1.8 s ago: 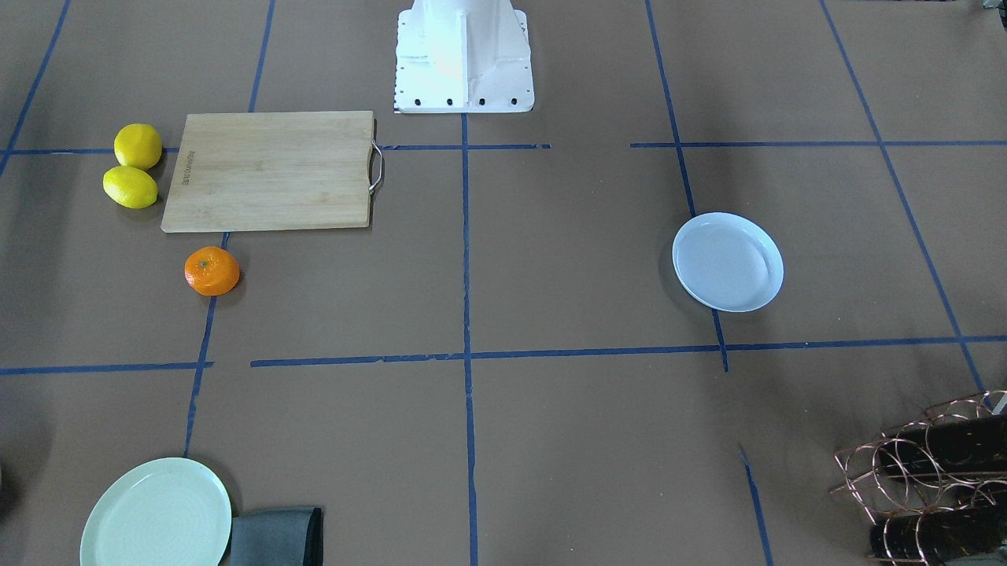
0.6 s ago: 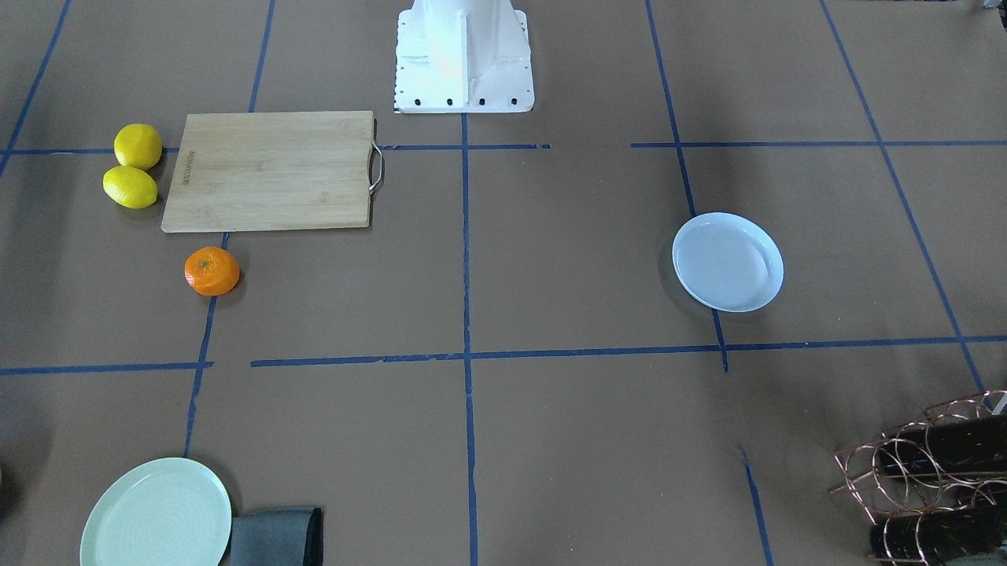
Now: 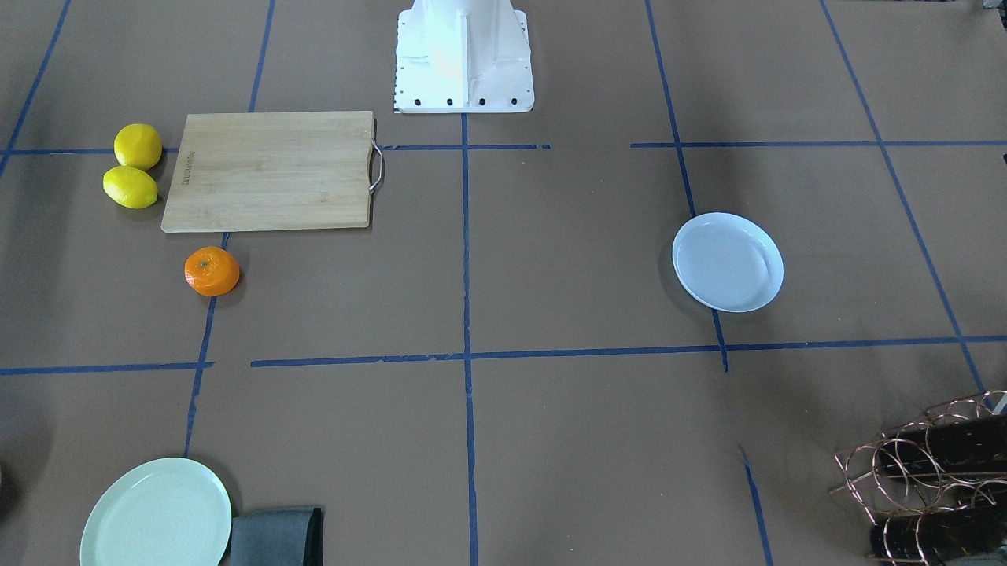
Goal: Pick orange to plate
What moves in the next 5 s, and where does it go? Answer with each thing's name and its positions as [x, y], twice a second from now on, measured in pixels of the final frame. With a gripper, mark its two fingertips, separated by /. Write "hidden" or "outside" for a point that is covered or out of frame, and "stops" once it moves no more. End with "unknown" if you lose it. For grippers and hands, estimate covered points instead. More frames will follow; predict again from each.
pale blue plate: [727, 261] [727, 261] [727, 261] [727, 261] [727, 261] [716, 261] [666, 263] [616, 265] [568, 267] [531, 262] [493, 258]
robot's left gripper: outside/[1005, 165] outside/[961, 200] [899, 252]/[851, 242] [828, 267]/[782, 262] [798, 261]/[758, 258] [784, 259]/[752, 257] [770, 259]/[760, 259] [737, 264]/[736, 263] [608, 257]/[607, 257] [526, 246]/[524, 246] [519, 244]/[517, 244]

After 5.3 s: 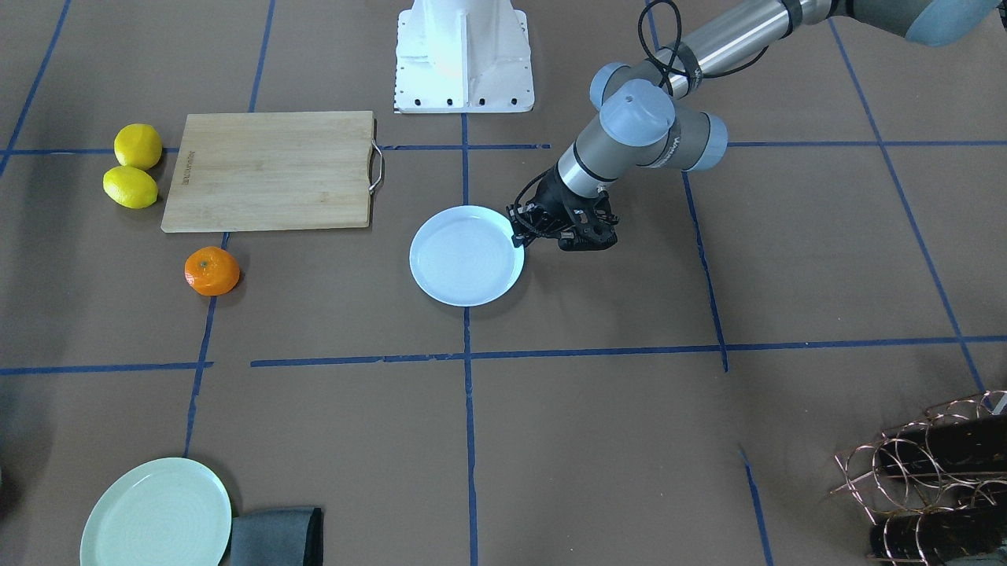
orange: [211, 270] [211, 270] [211, 270] [211, 270] [211, 270] [211, 270] [211, 270] [213, 271] [216, 272] [265, 264] [351, 251]
robot's left gripper: [520, 243]/[514, 243] [540, 241]/[510, 241] [617, 246]/[585, 240] [686, 244]/[653, 236] [702, 243]/[662, 234] [710, 242]/[664, 231] [710, 242]/[663, 231] stops
robot's right gripper: outside [28, 225]/outside [127, 240]/[67, 252] [234, 255]/[174, 259] [236, 260]/[176, 262] [236, 261]/[176, 264] [236, 265]/[177, 268] [240, 268]/[182, 271] [245, 277]/[189, 280] [254, 269]/[207, 274] [349, 246]/[301, 250]

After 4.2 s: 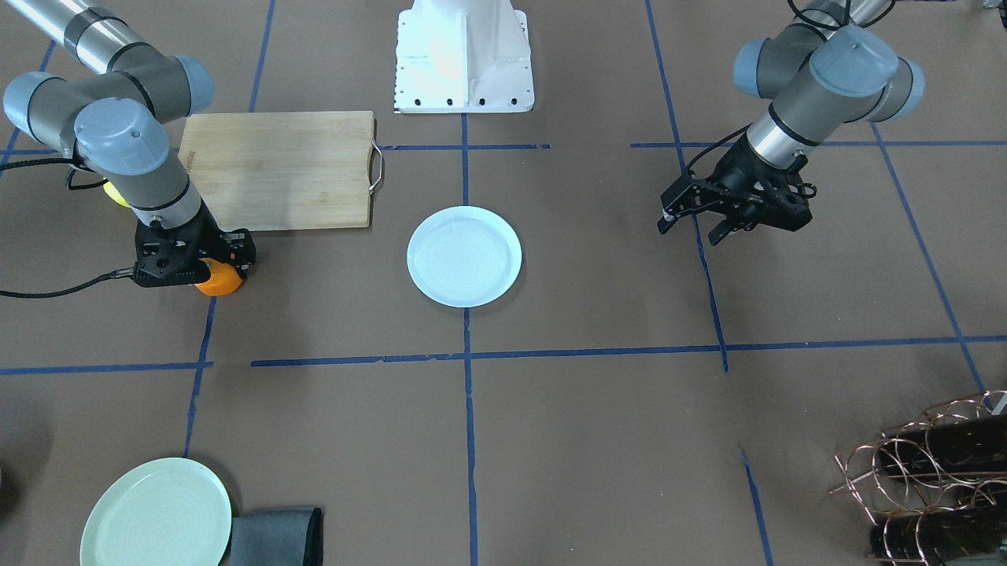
orange: [217, 272] [303, 258] [389, 245] [441, 240] [456, 246] [466, 251] stops
robot's left gripper: [708, 242]/[661, 231] [707, 238]/[660, 226] [708, 237]/[661, 225] [708, 237]/[661, 226] [707, 237]/[661, 226] [707, 238]/[661, 227] [707, 238]/[660, 227] [707, 237]/[660, 226] [745, 242]/[695, 226] [919, 262]/[857, 241] outside
robot's right gripper: [244, 277]/[193, 280] [281, 264]/[233, 270] [404, 231]/[357, 235] [485, 257]/[443, 261] [492, 259]/[451, 263] [490, 260]/[448, 262] [485, 262]/[443, 263] [491, 251]/[436, 254] [383, 230]/[322, 236] [164, 259]/[94, 271] outside

